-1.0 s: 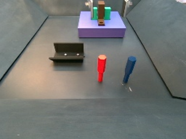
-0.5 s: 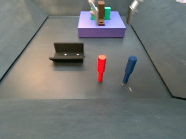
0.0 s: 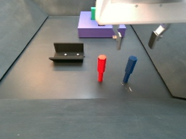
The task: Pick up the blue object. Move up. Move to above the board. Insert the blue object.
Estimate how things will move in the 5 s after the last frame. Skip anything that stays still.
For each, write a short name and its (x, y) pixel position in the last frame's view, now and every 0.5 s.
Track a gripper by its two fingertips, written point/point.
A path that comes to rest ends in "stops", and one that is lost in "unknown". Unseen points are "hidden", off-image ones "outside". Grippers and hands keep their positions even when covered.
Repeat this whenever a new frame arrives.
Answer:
blue hexagonal peg: (130, 69) (130, 69) (130, 69) (133, 69) (133, 68) (132, 67) (132, 68) (137, 54) (151, 17) hidden hidden
gripper: (118, 47)/(148, 47) (119, 54)/(149, 53) (119, 60)/(148, 59) (119, 64)/(147, 63) (125, 63)/(138, 63) (125, 61)/(137, 61) (125, 63)/(137, 62) (129, 52)/(143, 52) (142, 8)/(160, 8) outside outside

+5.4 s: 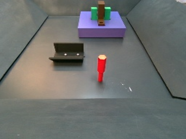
blue hexagonal peg: hidden hidden hidden hidden hidden hidden hidden (100, 4) (100, 5) (100, 7) (100, 9)
gripper: outside outside outside outside outside outside outside outside outside outside (95, 6)/(101, 6)

